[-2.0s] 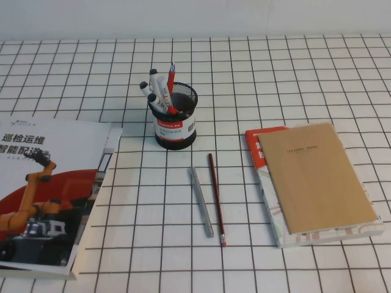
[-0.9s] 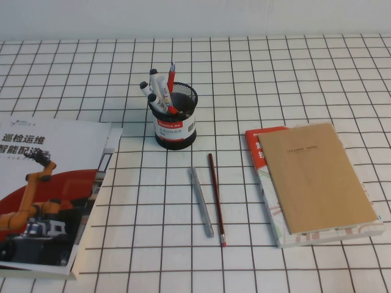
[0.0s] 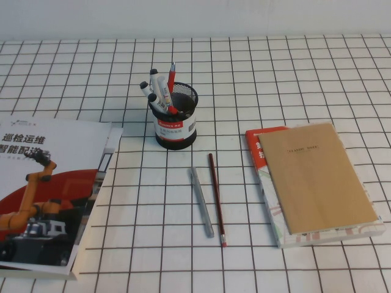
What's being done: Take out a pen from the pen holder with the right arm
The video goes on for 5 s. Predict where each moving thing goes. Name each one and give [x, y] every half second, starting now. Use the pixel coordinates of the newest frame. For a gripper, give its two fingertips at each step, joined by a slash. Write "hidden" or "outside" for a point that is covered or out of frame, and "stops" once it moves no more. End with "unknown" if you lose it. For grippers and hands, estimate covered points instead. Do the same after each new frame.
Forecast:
black marker with red cap: [176, 123] [176, 123] [176, 123] [176, 123] [176, 123] [176, 123] [176, 123] [175, 122] [175, 122] [173, 119] [172, 116]
black mesh pen holder: [174, 117] [174, 117] [174, 117] [174, 117] [174, 117] [174, 117] [174, 117] [174, 117] [174, 117] [171, 118] [164, 122]
black robot gripper: outside outside outside [190, 101]/[210, 89] [165, 119]/[190, 105] [157, 122]/[179, 108] [154, 113]/[178, 101] [161, 110]/[178, 101] [159, 107]/[174, 97] [162, 103]/[173, 94] [164, 98]/[173, 91]

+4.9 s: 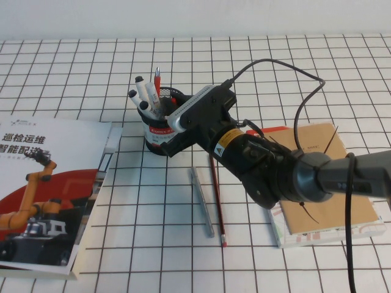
black marker with red cap: [172, 118] [172, 109] [178, 43] [211, 134] [205, 190] [192, 204] [190, 206] [186, 207] stops
black robot gripper: [164, 101]/[173, 93] [163, 89]/[172, 82] [168, 19]/[178, 12] [202, 100]/[214, 96] [194, 152]/[207, 150] [179, 169]/[192, 166] [177, 173]/[193, 168] [177, 175]/[196, 170] [216, 179]/[236, 177] outside outside

